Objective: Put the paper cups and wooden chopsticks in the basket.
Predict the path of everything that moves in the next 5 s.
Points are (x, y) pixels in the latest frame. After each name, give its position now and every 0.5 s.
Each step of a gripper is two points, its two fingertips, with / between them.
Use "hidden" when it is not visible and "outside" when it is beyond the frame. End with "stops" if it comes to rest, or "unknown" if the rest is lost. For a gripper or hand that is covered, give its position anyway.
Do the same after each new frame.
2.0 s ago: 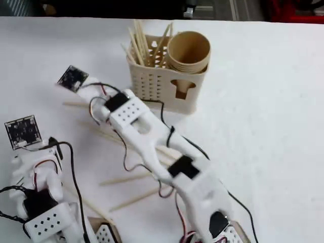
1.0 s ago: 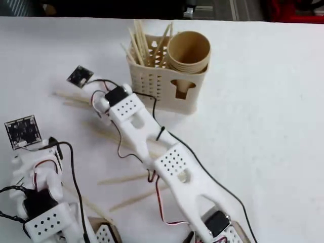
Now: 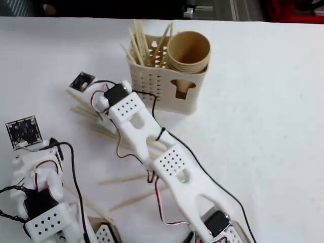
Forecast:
wooden chopstick: (107, 117) (112, 125) hidden hidden hidden hidden hidden hidden (164, 49) stops
left gripper: (44, 141)/(52, 138) (44, 141)/(52, 138) (44, 141)/(52, 138) (44, 141)/(52, 138) (43, 140)/(52, 137) (43, 139)/(51, 136) (43, 139)/(51, 136) (43, 139)/(51, 136) (43, 139)/(51, 136) (44, 134)/(58, 133) (48, 129)/(70, 132)
right gripper: (106, 120)/(111, 114) (108, 126)/(112, 122) (107, 120)/(111, 116) (106, 110)/(109, 106) (119, 75)/(123, 72) (135, 34)/(140, 32) (143, 25)/(148, 22) (148, 23)/(154, 20) (159, 32)/(169, 29) (172, 84)/(182, 80) (186, 135)/(195, 132)

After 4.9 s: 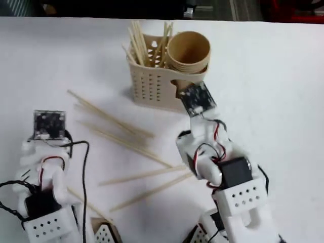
wooden chopstick: (118, 138) (118, 138) (118, 138) (118, 138) (118, 138) (119, 135) (119, 136) (123, 143) (128, 126) (133, 92) (132, 50)
wooden chopstick: (132, 148) (132, 148) (132, 148) (132, 148) (132, 148) (132, 148) (132, 149) (131, 152) (130, 154) (129, 156) (129, 157)
left gripper: (45, 130)/(65, 130) (63, 127)/(85, 141) (86, 111)/(93, 139) (96, 108)/(96, 133) (103, 111)/(102, 135) (107, 117)/(106, 135) (110, 124)/(109, 137) (115, 136)/(113, 143) (117, 125)/(116, 130) (117, 96)/(119, 101) (118, 59)/(123, 63)
right gripper: (182, 134)/(191, 131) (194, 135)/(203, 133) (199, 135)/(207, 134) (199, 135)/(208, 134) (199, 135)/(208, 134) (199, 134)/(208, 133) (199, 134)/(208, 133) (199, 134)/(208, 133) (201, 134)/(210, 133) (204, 134)/(212, 133) (206, 134)/(214, 133)

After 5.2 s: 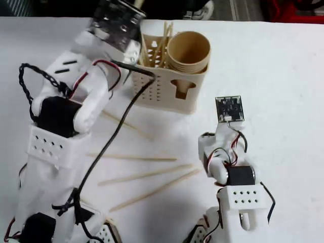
wooden chopstick: (127, 28) hidden hidden (139, 52) stops
left gripper: (119, 38)/(125, 42) (138, 26)/(158, 23) (136, 23)/(170, 21) (84, 48)/(118, 52) (36, 87)/(70, 88) (24, 116)/(54, 113) (33, 133)/(58, 126) (36, 135)/(59, 128) stops
right gripper: (206, 134)/(214, 133) (206, 134)/(214, 133) (206, 132)/(214, 131) (206, 132)/(214, 131) (199, 130)/(208, 127) (151, 140)/(159, 133) (110, 124)/(119, 113) (104, 120)/(113, 108) (103, 120)/(112, 109) (105, 121)/(111, 114) (105, 121)/(110, 116)

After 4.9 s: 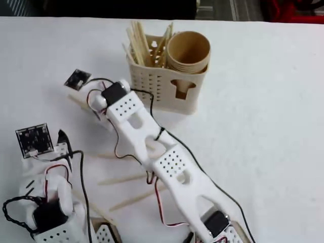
wooden chopstick: (110, 121) (110, 121) (105, 121) (94, 104) (96, 72) (113, 60) (96, 69) (93, 71) stops
wooden chopstick: (116, 126) (116, 126) (111, 125) (102, 110) (102, 80) (118, 68) stops
left gripper: (36, 136)/(60, 130) (36, 136)/(60, 130) (36, 136)/(60, 130) (36, 136)/(60, 130) (36, 136)/(60, 130) (36, 136)/(60, 130) (36, 136)/(60, 130) (49, 124)/(74, 122) (67, 101)/(89, 105) (84, 87)/(104, 91) (100, 75)/(119, 78)
right gripper: (104, 120)/(109, 115) (109, 125)/(112, 120) (107, 125)/(110, 121) (104, 115)/(108, 111) (113, 72)/(118, 68) (129, 38)/(136, 34) (119, 80)/(126, 75) (156, 93)/(163, 89) (189, 101)/(197, 99) (199, 102)/(207, 101) (204, 102)/(212, 102)

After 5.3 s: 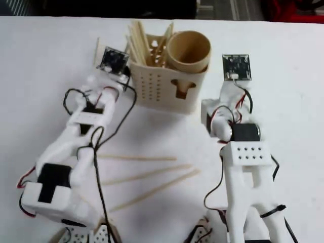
wooden chopstick: (119, 67) (119, 67) (119, 67) (119, 67) hidden hidden (112, 140) stops
left gripper: (109, 68)/(128, 71) (101, 68)/(118, 72) (94, 56)/(112, 58) (110, 65)/(129, 69) (112, 56)/(125, 59) (101, 38)/(116, 40) (90, 28)/(108, 30) (87, 48)/(104, 51) (84, 67)/(100, 73) (87, 75)/(98, 80) (91, 80)/(96, 84)

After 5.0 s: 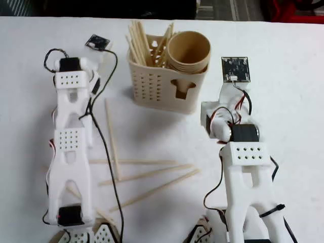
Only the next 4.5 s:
wooden chopstick: (98, 72) (98, 71) hidden hidden hidden hidden (113, 136) (108, 135) (102, 134) hidden
wooden chopstick: (112, 140) (112, 140) (112, 140) (112, 140) (115, 140) (117, 140) (119, 140) (111, 139) (102, 137) hidden
left gripper: (91, 80)/(96, 84) (90, 79)/(95, 83) (82, 96)/(87, 99) (83, 124)/(88, 127) (91, 126)/(100, 130) (100, 128)/(112, 133) (108, 131)/(124, 136) (106, 132)/(116, 136) (103, 133)/(108, 137) (89, 120)/(94, 123)

